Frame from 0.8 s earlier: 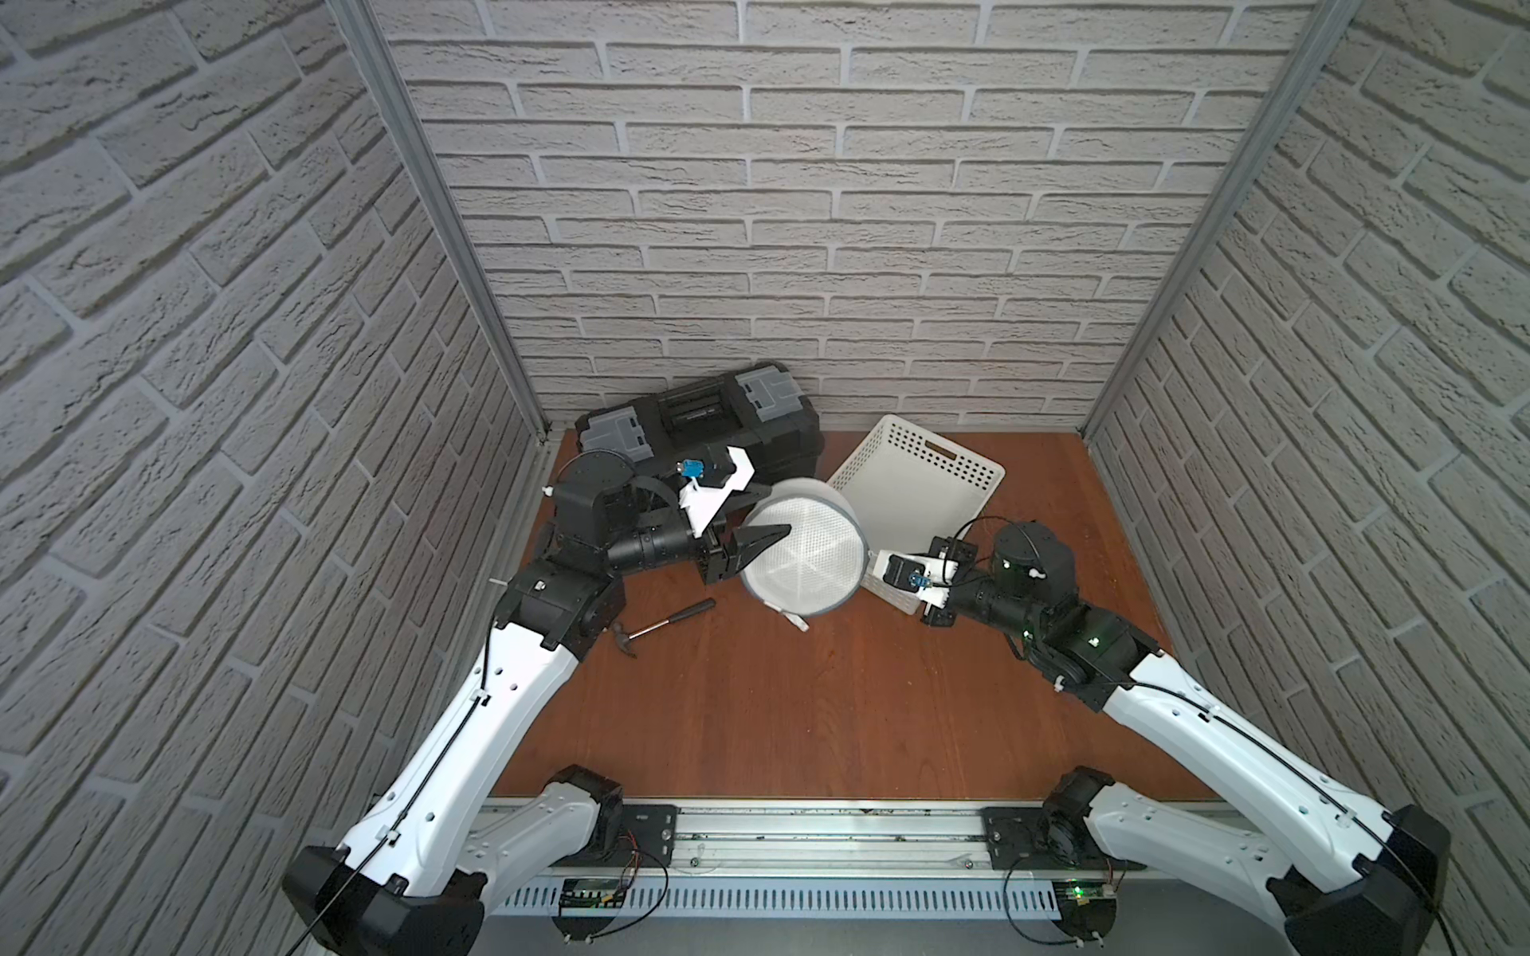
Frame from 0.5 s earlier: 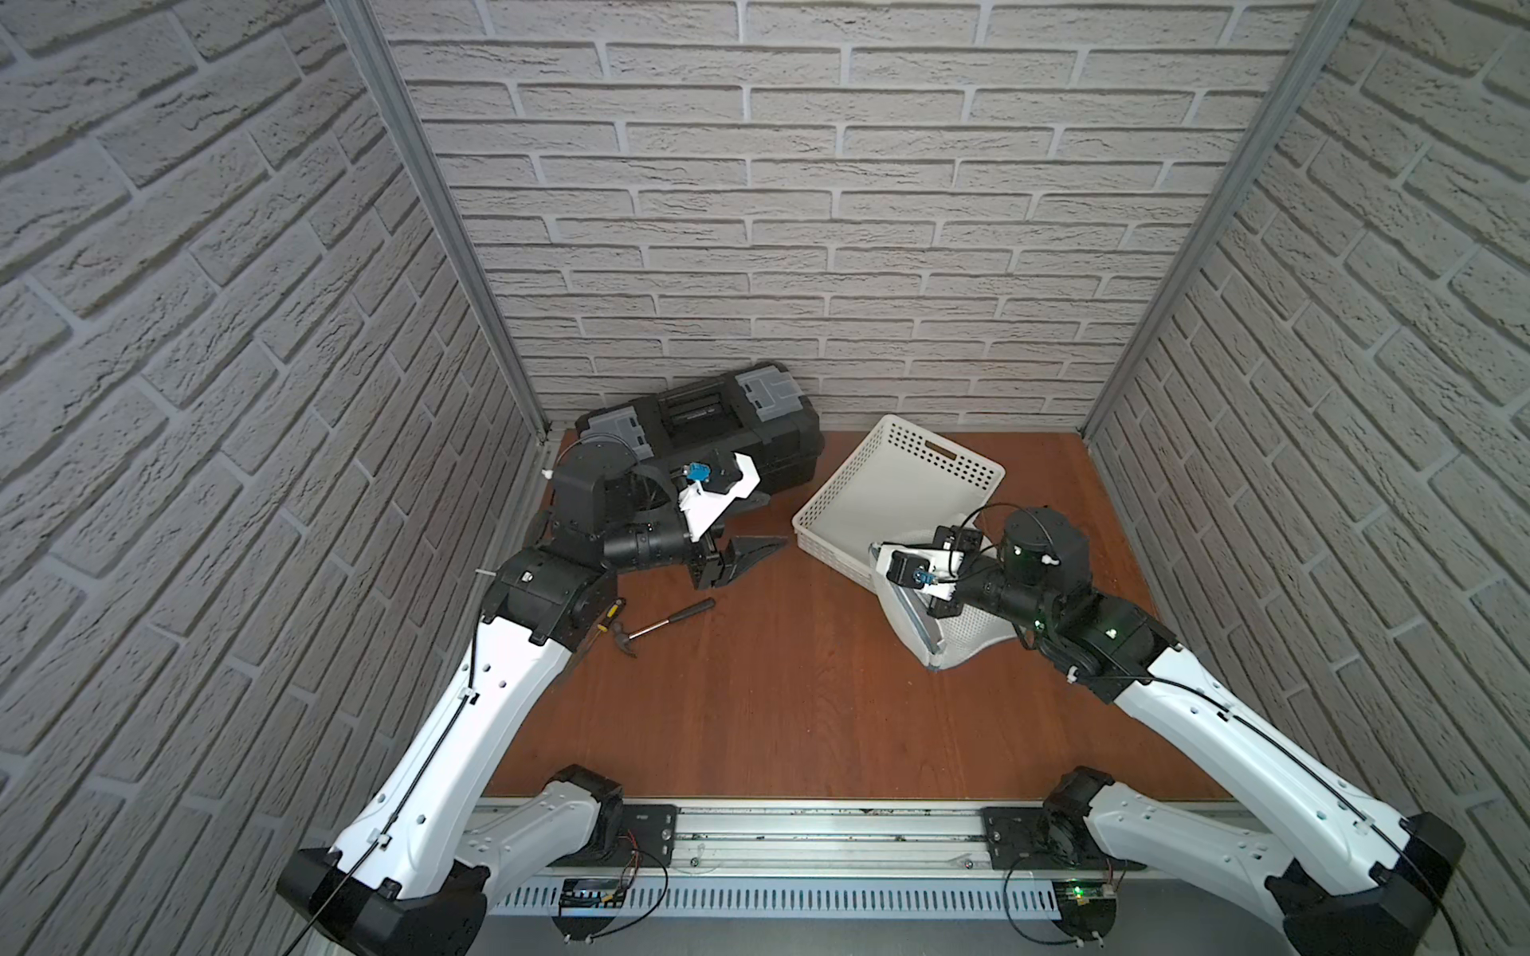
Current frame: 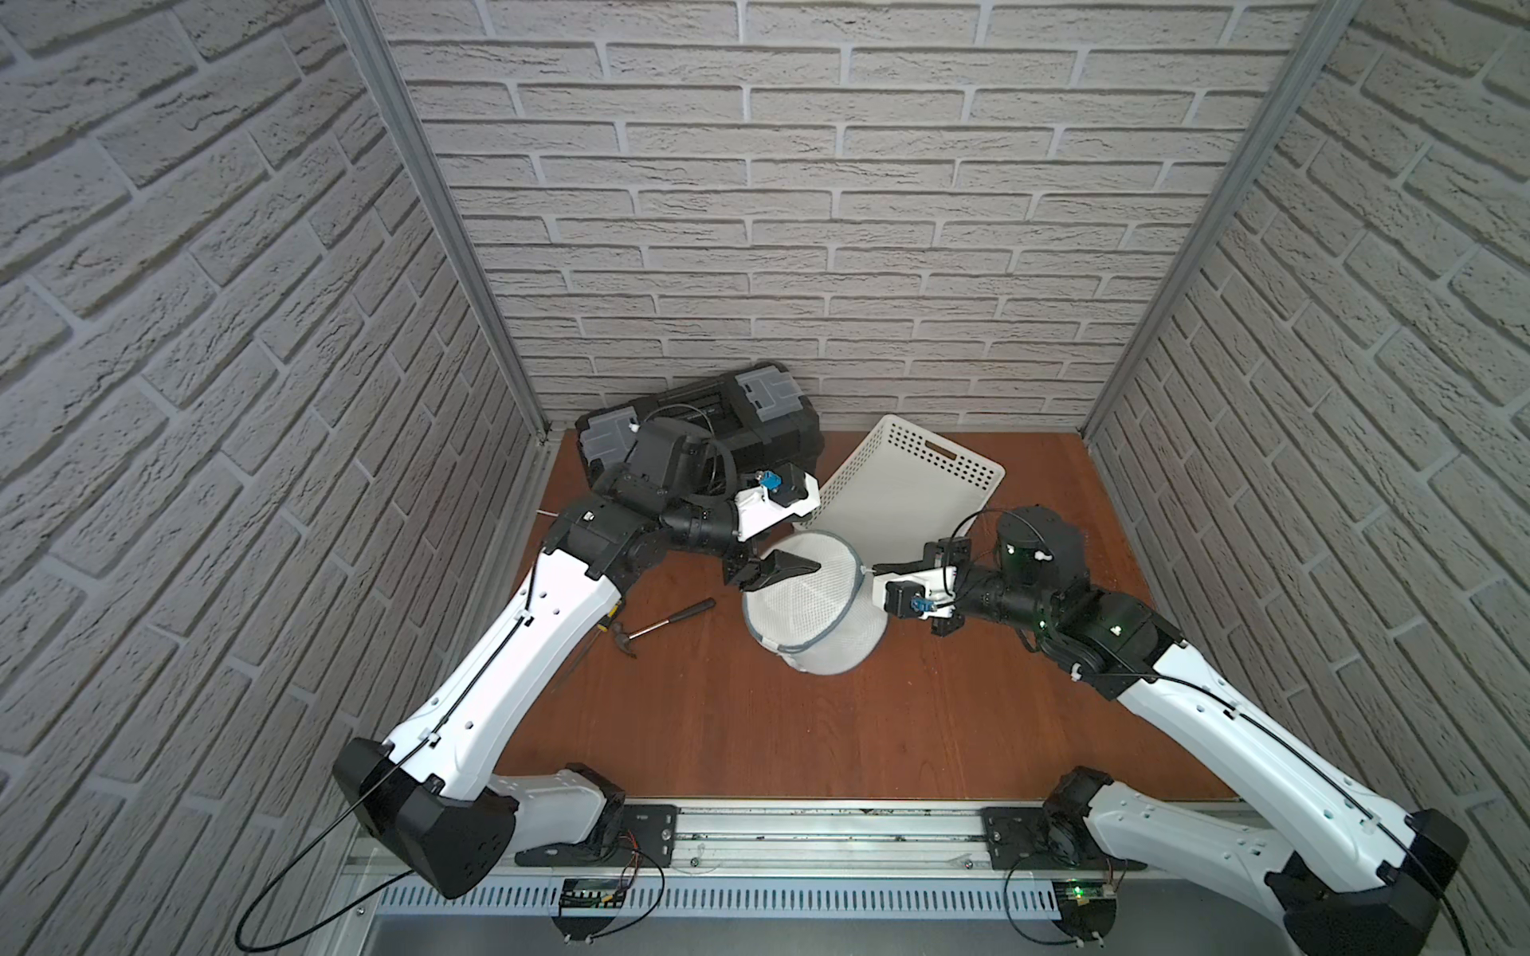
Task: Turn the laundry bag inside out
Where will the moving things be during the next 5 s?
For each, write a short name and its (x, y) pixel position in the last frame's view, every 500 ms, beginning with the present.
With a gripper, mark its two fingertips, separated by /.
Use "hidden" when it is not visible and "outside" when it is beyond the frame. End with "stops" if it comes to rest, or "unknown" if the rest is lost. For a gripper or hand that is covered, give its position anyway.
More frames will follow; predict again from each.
white mesh laundry bag: (815, 602) (863, 614) (870, 652) (846, 639) (830, 635) (842, 576) (827, 554) (811, 550) (805, 562) (802, 535) (808, 545)
robot's left gripper: (811, 519)/(818, 568) (843, 546)/(840, 598) (854, 557)/(847, 612) (859, 582)/(851, 625) (850, 591)/(846, 619) (845, 603)/(844, 608) (823, 590)/(823, 594) (804, 566)/(804, 570) (807, 540)/(808, 543) (805, 549)/(806, 553) (808, 562)/(808, 566)
robot's right gripper: (875, 572)/(876, 568) (871, 590)/(871, 586) (866, 595)/(866, 591) (868, 592)/(867, 588) (867, 592)/(867, 588) (866, 597)/(866, 593) (889, 588)/(889, 584) (894, 586)/(894, 582) (882, 585)/(887, 563) (882, 585)/(910, 541) (853, 583)/(863, 556)

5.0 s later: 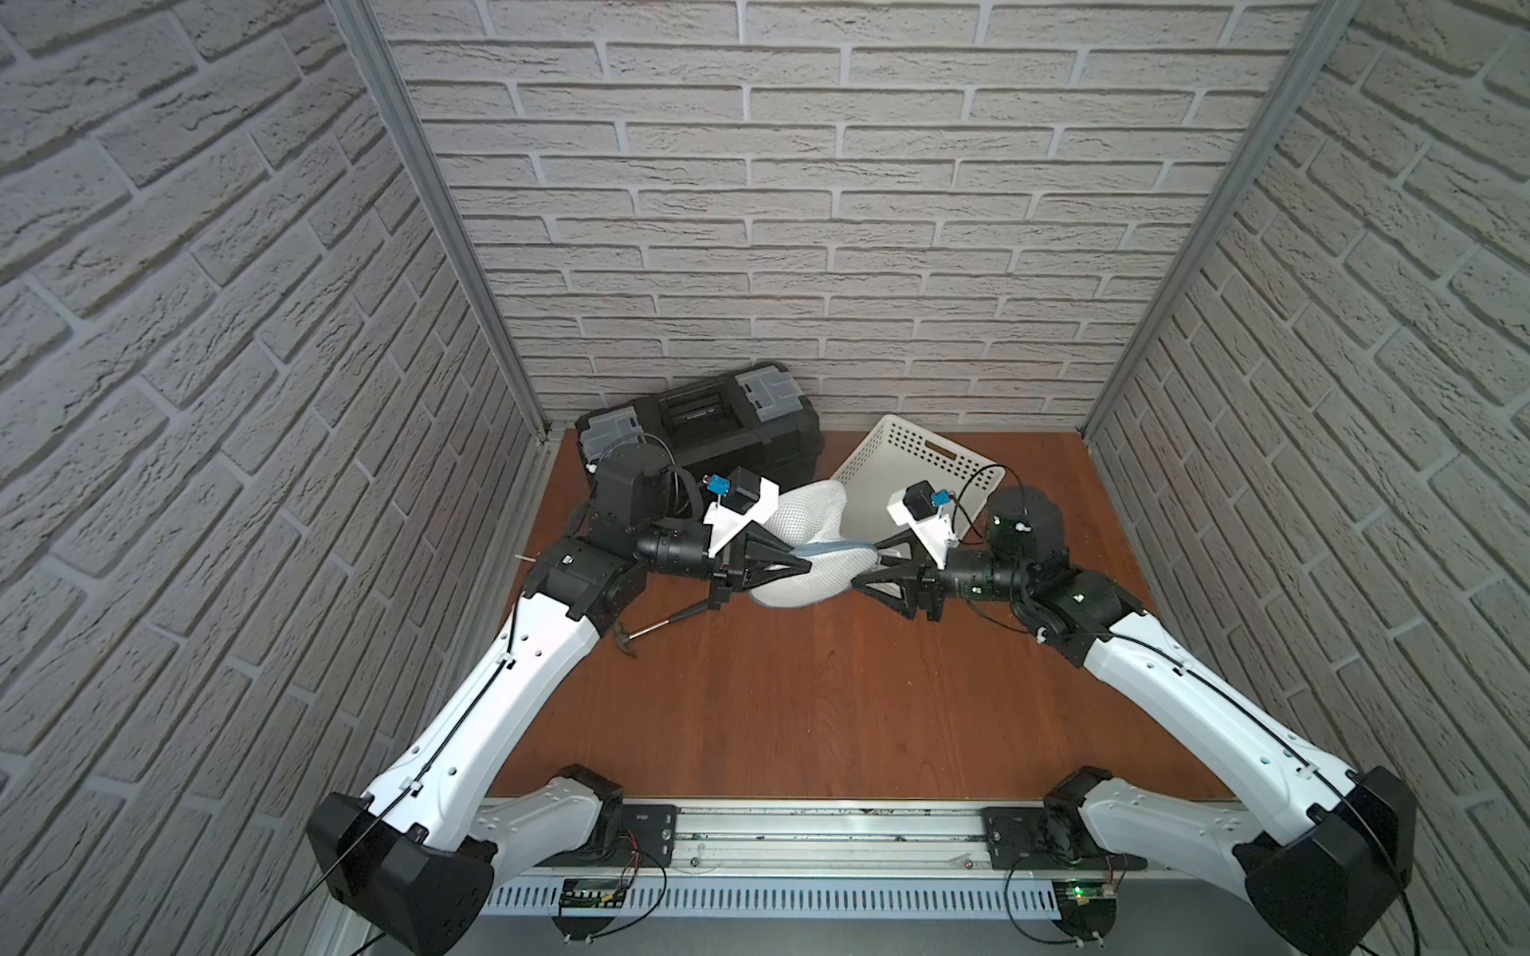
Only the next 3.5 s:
white mesh laundry bag: (808, 545) (808, 547) (717, 633) (723, 647) (765, 633) (779, 629) stops
robot's left gripper: (808, 562)/(808, 566) (785, 510)/(803, 572) (632, 426)/(710, 466) (610, 446)/(688, 465) (624, 451)/(698, 470) (582, 485)/(657, 486) (571, 585)/(633, 580) (592, 565)/(650, 570)
robot's right gripper: (853, 583)/(863, 556) (841, 588)/(842, 584) (734, 638)/(736, 637) (723, 638)/(727, 638) (793, 623)/(807, 623) (902, 550)/(940, 541) (995, 578)/(1050, 580) (981, 560)/(1039, 563)

